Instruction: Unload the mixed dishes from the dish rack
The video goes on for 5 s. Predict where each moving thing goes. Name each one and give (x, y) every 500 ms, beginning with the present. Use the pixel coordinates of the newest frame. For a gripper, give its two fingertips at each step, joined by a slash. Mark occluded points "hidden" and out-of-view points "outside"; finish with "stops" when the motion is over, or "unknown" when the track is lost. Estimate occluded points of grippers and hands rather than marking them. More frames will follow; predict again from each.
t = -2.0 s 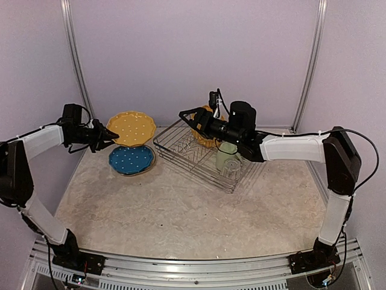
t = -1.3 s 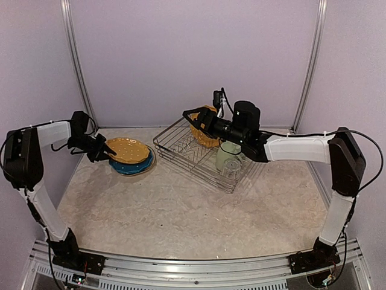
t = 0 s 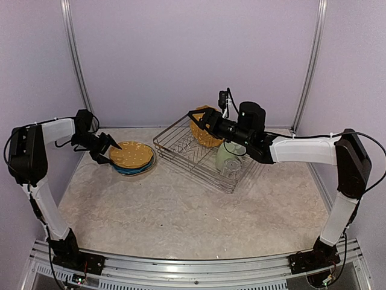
yellow polka-dot plate: (208, 126) (208, 126) (208, 126) (208, 126) (208, 126) (208, 126) (207, 126) (206, 126) (205, 124) (206, 116) (205, 116)
robot's left gripper: (112, 162)/(121, 149) (107, 154)/(117, 138) (109, 138)/(119, 123) (114, 122)/(126, 107) (116, 119)/(129, 108) (119, 124)/(132, 113) (121, 125)/(133, 114) (123, 127)/(134, 116) (123, 128)/(135, 117) (124, 129)/(136, 117) (130, 134)/(140, 121)
robot's right gripper: (190, 113)/(200, 121) (190, 114)/(200, 121) (198, 116)/(214, 121) (210, 106)/(228, 106) (214, 122)/(230, 117) (217, 126)/(225, 122) (217, 126)/(221, 125) (215, 125)/(218, 123) (215, 122)/(218, 119) (216, 114)/(219, 112) (217, 117)/(220, 116)

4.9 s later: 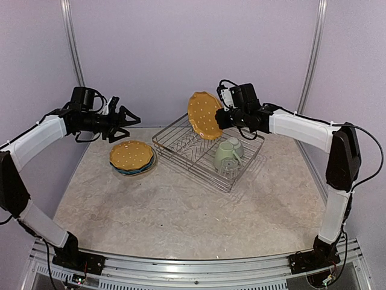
yellow polka-dot plate: (206, 115) (200, 119) (185, 115) (173, 120) (164, 125) (158, 127) (130, 131) (124, 144) (129, 149) (129, 151) (130, 152)
robot's left gripper: (130, 133)/(140, 121) (137, 135)/(144, 120) (145, 144)/(152, 129) (147, 142)/(152, 132) (148, 139)/(151, 135) (145, 140)/(147, 137) (113, 142)/(115, 138) (115, 157)/(117, 154) (117, 158)/(121, 152) (113, 157)/(122, 143) (108, 153)/(116, 138)
robot's right gripper: (217, 117)/(221, 116) (211, 124)/(214, 126) (190, 129)/(191, 131) (181, 129)/(181, 132) (177, 134)/(178, 136) (176, 129)/(180, 136) (179, 119)/(186, 127) (182, 118)/(191, 125) (184, 115)/(195, 122) (189, 114)/(200, 121) (190, 116)/(202, 122)

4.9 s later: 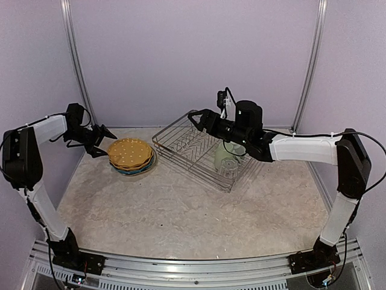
robot's left gripper: (108, 153)/(116, 138) (104, 146)/(113, 130) (116, 123)/(127, 113) (117, 120)/(127, 111) (121, 124)/(131, 115) (122, 126)/(132, 117) stops
robot's right gripper: (190, 116)/(202, 122) (190, 117)/(203, 123) (198, 121)/(217, 123) (212, 122)/(236, 118) (220, 141)/(242, 136) (218, 143)/(238, 139) (217, 142)/(238, 137) (216, 146)/(237, 140) (217, 152)/(235, 147) (217, 154)/(233, 149) (215, 149)/(232, 145)

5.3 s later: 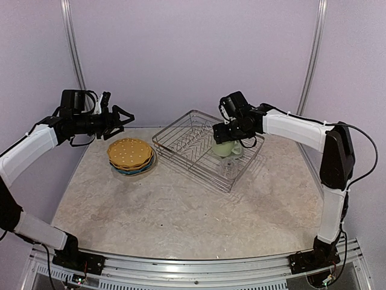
light green mug: (225, 144) (221, 138) (216, 131) (192, 129) (171, 134) (164, 134) (163, 134) (161, 134) (147, 135) (122, 131) (96, 156)
robot's left gripper: (124, 128)/(134, 118) (124, 128)/(134, 118) (129, 129)/(137, 118) (148, 133)/(153, 123) (156, 137)/(159, 125) (157, 137)/(160, 128) (156, 134)/(158, 130) (156, 131)/(156, 130) (147, 129)/(147, 129) (123, 122)/(123, 121) (86, 151)/(87, 151)
robot's right gripper: (216, 137)/(233, 134) (220, 136)/(233, 140) (217, 119)/(225, 127) (192, 115)/(197, 122) (170, 121)/(175, 129) (164, 121)/(167, 130) (165, 120)/(167, 129) (167, 123)/(168, 131) (174, 119)/(179, 129) (180, 111)/(191, 118) (182, 115)/(197, 119)

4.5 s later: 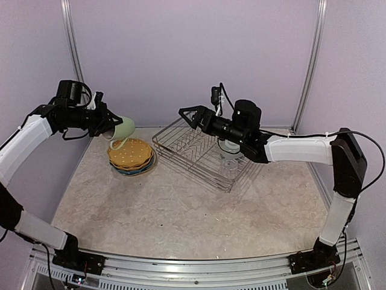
light green mug: (119, 130) (94, 159) (87, 173) (92, 173) (94, 171) stops
robot's left gripper: (121, 122)/(122, 121) (85, 153)/(87, 152) (94, 163)/(95, 162) (95, 166)/(98, 163) (90, 163)/(99, 154) (86, 118)/(98, 105) (116, 114)/(129, 107) (117, 116)/(131, 110) (118, 117)/(132, 110) (120, 118)/(134, 110) (121, 120)/(135, 112)
robot's right gripper: (180, 112)/(192, 118) (183, 115)/(198, 119) (187, 113)/(203, 116) (188, 113)/(204, 116) (190, 118)/(207, 121) (192, 119)/(210, 121) (199, 135)/(221, 133) (216, 157)/(240, 150) (220, 166)/(242, 159) (219, 168)/(236, 162) (218, 167)/(234, 162)

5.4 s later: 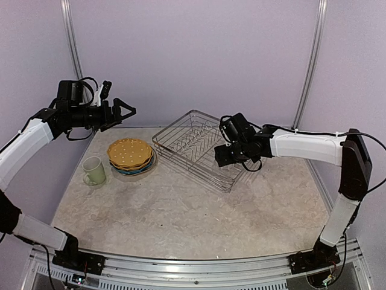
clear drinking glass: (225, 162) (218, 143) (209, 128) (187, 132) (175, 136) (171, 136) (169, 135) (167, 137) (158, 136) (141, 149) (124, 173)
robot's left gripper: (122, 120)/(135, 112) (124, 120)/(136, 112) (141, 126)/(147, 115) (165, 142)/(168, 130) (168, 144)/(171, 134) (166, 138)/(168, 134) (166, 133)/(166, 132) (164, 133)/(165, 133) (160, 136)/(160, 136) (143, 130)/(143, 129) (119, 176)/(120, 175)
robot's right gripper: (217, 158)/(233, 154) (224, 138)/(240, 139) (212, 121)/(219, 125) (194, 125)/(196, 130) (180, 129)/(182, 134) (178, 130)/(179, 135) (177, 129)/(178, 134) (182, 133)/(185, 139) (187, 130)/(195, 136) (188, 132)/(198, 137) (188, 132)/(199, 136)

